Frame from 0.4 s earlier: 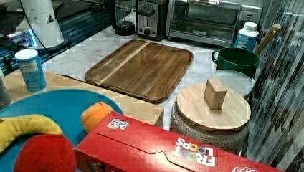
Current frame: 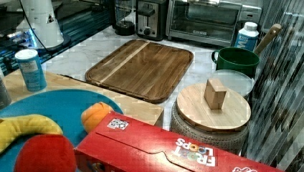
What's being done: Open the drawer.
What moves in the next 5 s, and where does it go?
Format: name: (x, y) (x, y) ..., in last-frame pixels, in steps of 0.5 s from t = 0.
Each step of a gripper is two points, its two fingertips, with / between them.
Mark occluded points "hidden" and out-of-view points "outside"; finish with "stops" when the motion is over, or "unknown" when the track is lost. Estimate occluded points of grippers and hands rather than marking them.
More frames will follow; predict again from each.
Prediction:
robot gripper: outside outside outside (126, 38)/(142, 32) (115, 50)/(136, 42) (109, 60)/(131, 51) (109, 70)/(130, 62) (109, 82)/(128, 73) (107, 90)/(126, 81) (103, 91)/(123, 83) (98, 93)/(120, 85)

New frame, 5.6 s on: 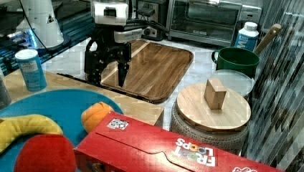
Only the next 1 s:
wooden drawer with black handle: (84, 118) (98, 103) (112, 87)
robot gripper: (97, 94)/(121, 87) (115, 82)/(135, 76) (133, 70)/(148, 64)

